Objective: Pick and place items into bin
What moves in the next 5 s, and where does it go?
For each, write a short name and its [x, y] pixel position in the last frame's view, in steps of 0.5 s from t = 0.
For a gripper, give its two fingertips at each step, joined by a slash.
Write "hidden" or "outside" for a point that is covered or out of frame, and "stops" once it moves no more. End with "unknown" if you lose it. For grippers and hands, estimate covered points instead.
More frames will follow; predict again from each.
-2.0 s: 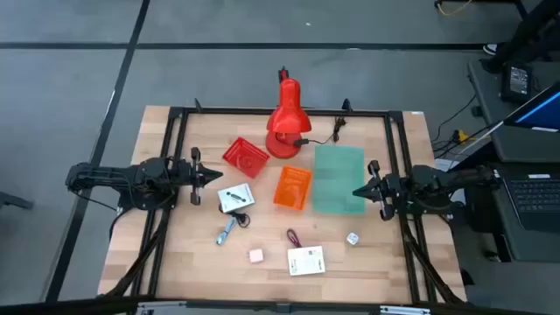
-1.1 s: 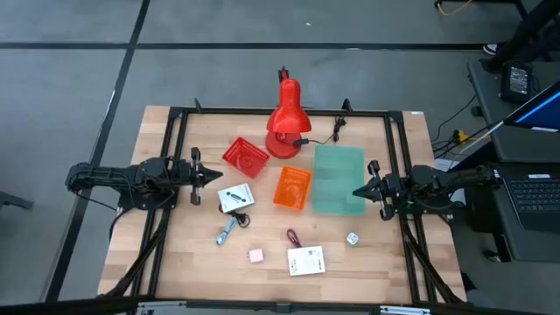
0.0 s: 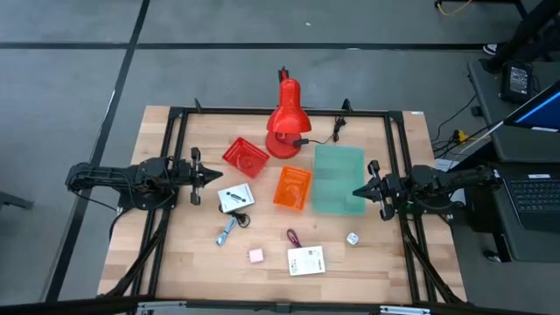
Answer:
robot's left gripper: [223, 174]/[223, 175] [223, 174]/[223, 175] [223, 174]/[223, 175] [223, 174]/[223, 175] [223, 174]/[223, 175] [223, 174]/[223, 175] [223, 174]/[223, 175] [225, 173]/[225, 173] [238, 165]/[238, 165] [246, 164]/[246, 164] [247, 168]/[247, 168]
robot's right gripper: [354, 193]/[354, 193] [354, 193]/[354, 193] [354, 193]/[354, 193] [354, 193]/[354, 193] [354, 193]/[354, 193] [354, 193]/[354, 193] [354, 193]/[354, 193] [353, 182]/[353, 182] [352, 176]/[352, 176] [344, 182]/[344, 182] [335, 196]/[335, 196]

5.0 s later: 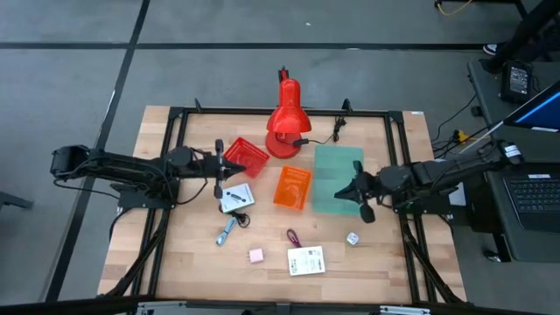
robot's right gripper: [335, 196]/[335, 196] [340, 212]/[340, 212] [349, 215]/[349, 215] [357, 230]/[357, 230] [362, 242]/[362, 242] [361, 243]/[362, 242] [359, 246]/[364, 236] [359, 248]/[364, 236] [358, 249]/[364, 236] [356, 248]/[362, 235] [356, 241]/[364, 230]

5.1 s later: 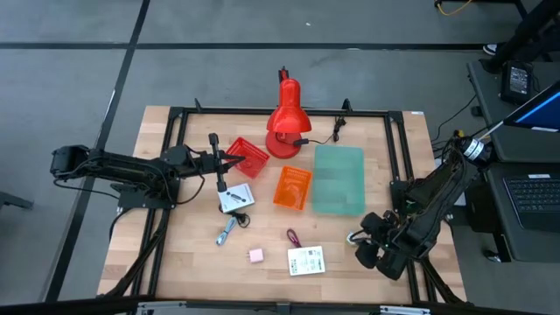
small white charger cube: [353, 239] [353, 239] [353, 239] hidden hidden hidden [351, 225] [347, 218] [340, 215] [330, 212] [315, 206]
robot's right gripper: [358, 243]/[366, 232] [356, 245]/[364, 234] [350, 242]/[358, 231] [348, 241]/[356, 231] [348, 238]/[354, 231] [350, 238]/[354, 233] [345, 228]/[349, 222] [339, 217]/[343, 210] [333, 217]/[336, 210] [327, 212]/[330, 205] [305, 210]/[306, 202]

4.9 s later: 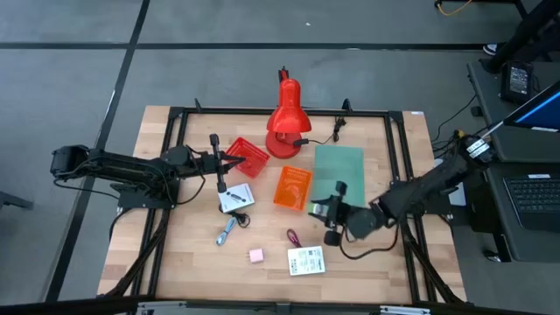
small white charger cube: [318, 209] [302, 195] [293, 188] hidden hidden [289, 189] stops
robot's left gripper: [246, 159]/[246, 159] [246, 159]/[246, 159] [246, 160]/[246, 160] [246, 160]/[247, 160] [247, 161]/[247, 161] [247, 161]/[247, 162] [247, 162]/[247, 162] [247, 170]/[247, 171] [245, 174]/[245, 176] [231, 170]/[232, 178] [223, 180]/[224, 186]
robot's right gripper: [309, 212]/[311, 204] [296, 196]/[296, 188] [288, 191]/[288, 184] [286, 190]/[287, 183] [287, 195]/[288, 187] [287, 194]/[288, 184] [294, 194]/[295, 186] [308, 191]/[308, 190] [313, 188]/[313, 188] stops

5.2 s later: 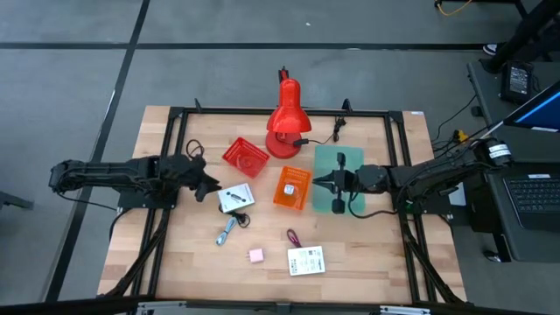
white box with adapter picture: [236, 198] [236, 198] [236, 198] [237, 198] [237, 198] [238, 198] [239, 198] [242, 199] [248, 197] stops
robot's left gripper: [218, 184]/[221, 188] [215, 188]/[219, 191] [215, 190]/[220, 192] [218, 192]/[222, 194] [219, 193]/[224, 195] [221, 195]/[225, 198] [222, 195]/[227, 198] [225, 194]/[229, 197] [227, 185]/[230, 188] [227, 183]/[230, 186] [236, 184]/[237, 189]

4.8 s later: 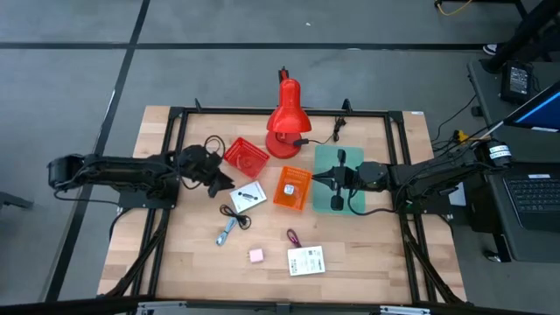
robot's left gripper: [233, 182]/[235, 187] [237, 183]/[238, 189] [239, 191]/[238, 199] [239, 191]/[238, 199] [237, 186]/[238, 193] [235, 183]/[236, 189] stops
robot's right gripper: [312, 177]/[312, 177] [299, 183]/[299, 183] [272, 189]/[272, 189] [259, 193]/[259, 193] [257, 195]/[257, 195] [251, 201]/[251, 201] [251, 204]/[251, 204] stops

